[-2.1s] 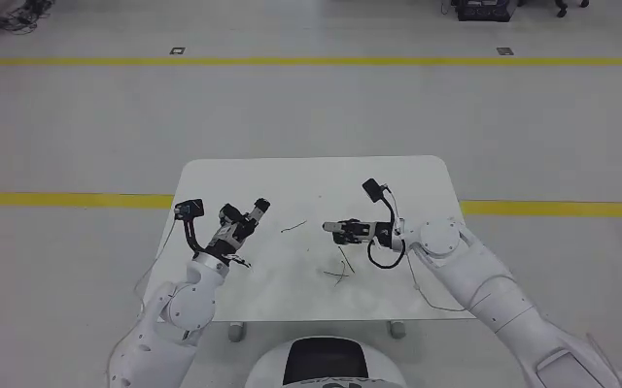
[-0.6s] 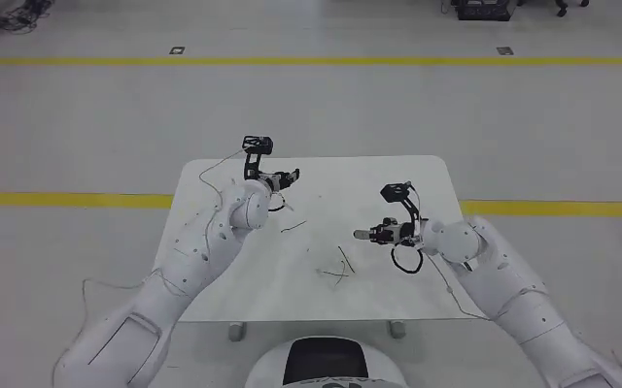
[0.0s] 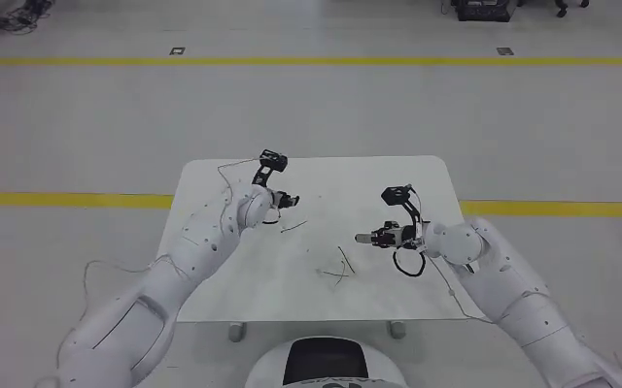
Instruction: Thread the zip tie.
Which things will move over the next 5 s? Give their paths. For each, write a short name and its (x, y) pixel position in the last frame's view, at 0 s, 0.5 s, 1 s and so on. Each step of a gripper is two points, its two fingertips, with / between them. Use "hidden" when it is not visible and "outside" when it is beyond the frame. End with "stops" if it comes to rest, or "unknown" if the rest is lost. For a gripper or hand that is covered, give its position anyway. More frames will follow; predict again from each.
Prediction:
robot's left gripper: (255, 185)/(297, 201) (259, 197)/(297, 215) (273, 195)/(305, 223) (275, 208)/(307, 235) (280, 208)/(313, 233) (279, 213)/(312, 236) (278, 210)/(311, 233) (274, 214)/(309, 233) (273, 218)/(305, 233) (277, 222)/(298, 232) (286, 227)/(287, 228)
robot's right gripper: (355, 238)/(388, 231) (355, 238)/(388, 231) (355, 238)/(388, 231) (355, 238)/(388, 231) (356, 235)/(386, 227) (375, 237)/(399, 229) stops

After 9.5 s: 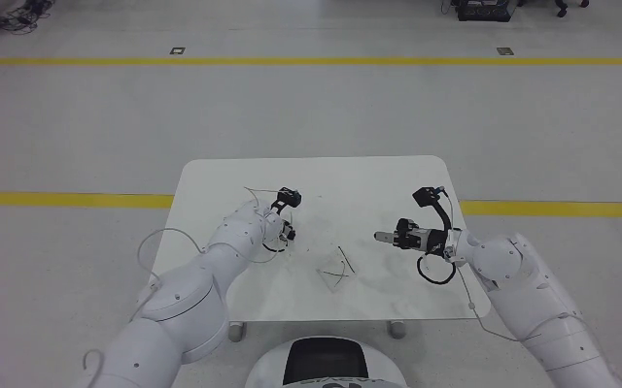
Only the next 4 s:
robot's left gripper: (283, 229)/(291, 233) (285, 231)/(285, 231) (286, 229)/(286, 229) (286, 225)/(286, 225) (287, 222)/(288, 222) (282, 220)/(282, 220) (286, 226)/(286, 226) (286, 227)/(286, 227) (286, 232)/(286, 232)

